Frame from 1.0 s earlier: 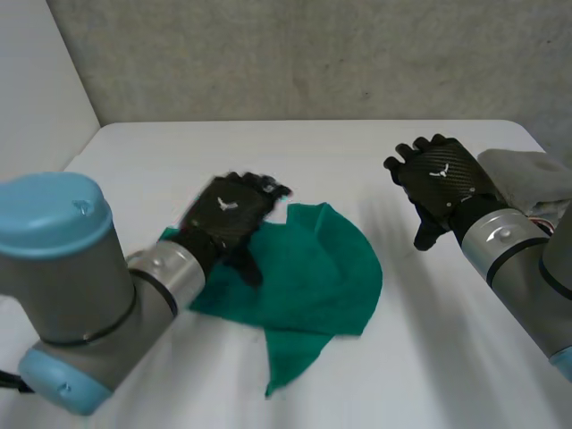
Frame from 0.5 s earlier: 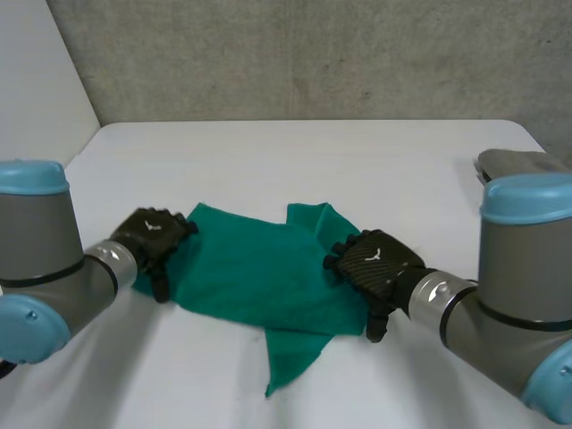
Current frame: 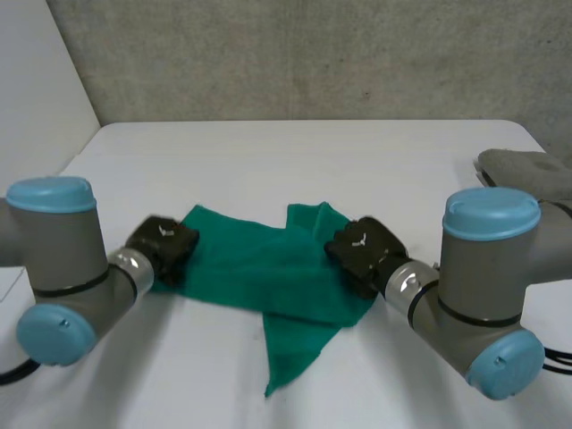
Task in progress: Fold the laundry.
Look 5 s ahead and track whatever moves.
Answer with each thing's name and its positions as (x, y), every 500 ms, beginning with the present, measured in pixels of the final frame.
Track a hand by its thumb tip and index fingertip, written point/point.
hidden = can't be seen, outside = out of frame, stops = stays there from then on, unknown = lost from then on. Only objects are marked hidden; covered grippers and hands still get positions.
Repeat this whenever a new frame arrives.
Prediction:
green towel: (271, 277) (265, 180) (292, 229) (307, 245) (308, 245) (305, 239) (302, 232) (296, 237) (288, 217) (292, 226) (300, 232)
left robot hand: (176, 282)/(195, 240) (120, 125)/(135, 86) (181, 188)/(192, 150) (196, 269)/(218, 198) (226, 276)/(246, 220) (208, 224)/(226, 174) (172, 204)/(190, 159) (183, 222)/(201, 183) (188, 232)/(207, 192) (149, 257)/(170, 198) (143, 274)/(169, 215)
right robot hand: (366, 294)/(330, 253) (411, 125)/(377, 78) (379, 164)/(347, 127) (420, 239)/(378, 172) (416, 319)/(384, 247) (431, 269)/(402, 217) (455, 189)/(422, 148) (421, 211)/(394, 180) (405, 234)/(375, 198) (424, 255)/(394, 213) (456, 250)/(429, 208)

